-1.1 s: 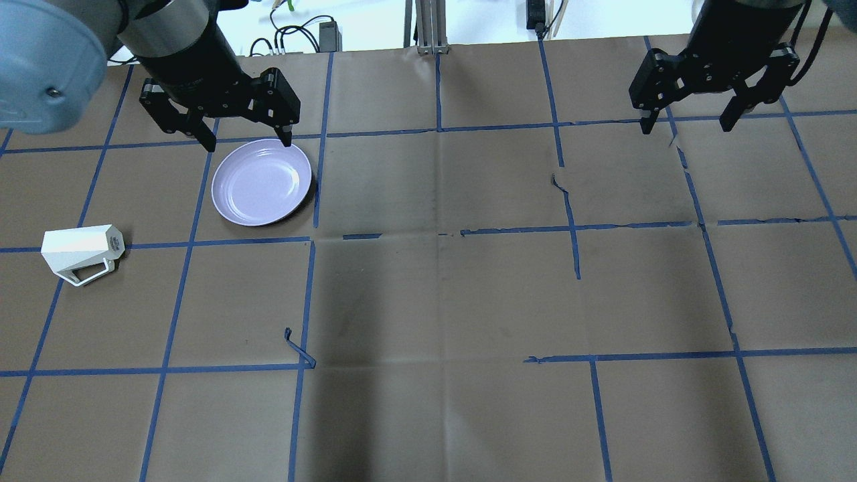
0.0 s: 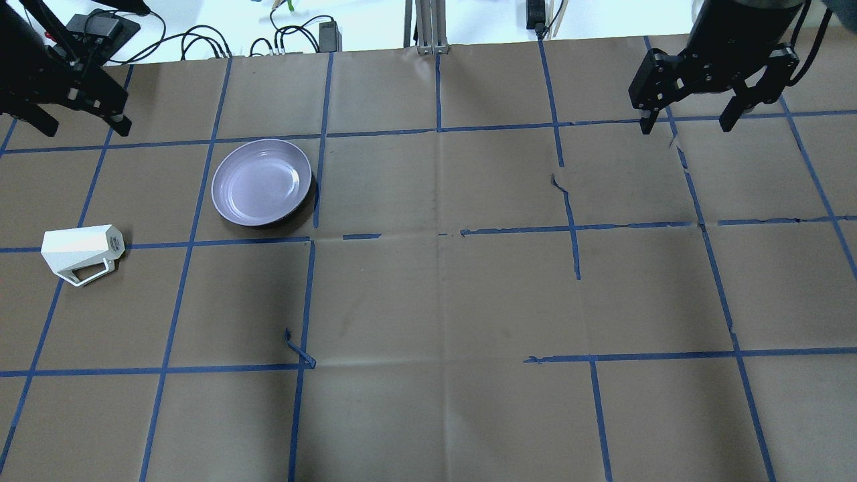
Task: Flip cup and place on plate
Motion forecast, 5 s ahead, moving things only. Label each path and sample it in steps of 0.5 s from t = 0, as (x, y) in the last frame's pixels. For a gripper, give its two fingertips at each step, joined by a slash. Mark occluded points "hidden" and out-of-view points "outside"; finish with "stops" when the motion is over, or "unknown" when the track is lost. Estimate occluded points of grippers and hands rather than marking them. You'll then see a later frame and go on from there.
white faceted cup: (82, 250) (82, 250) (82, 250) (82, 250) (82, 250) (80, 249) (70, 242) (73, 215) (92, 174) (143, 139) (204, 144)
robot's left gripper: (58, 132)/(126, 132) outside outside (18, 236)/(36, 224) (49, 247)/(62, 234) (68, 249)/(74, 242) (65, 236)/(67, 234) (61, 210)/(63, 209) (88, 168)/(91, 167) (159, 132)/(164, 132) (221, 138)/(227, 139)

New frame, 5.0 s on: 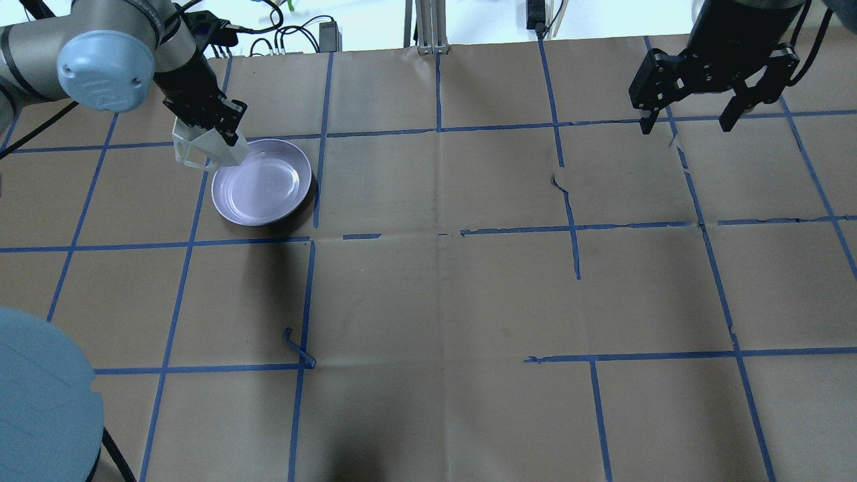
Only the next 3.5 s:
white faceted cup: (209, 145) (235, 164) (247, 172) stops
robot's left gripper: (225, 139)/(230, 140) (256, 162)/(261, 162) (265, 171)/(270, 172) (264, 171)/(270, 171) (263, 171)/(269, 171) (249, 165)/(280, 167) (231, 142)/(281, 143) (232, 134)/(290, 131)

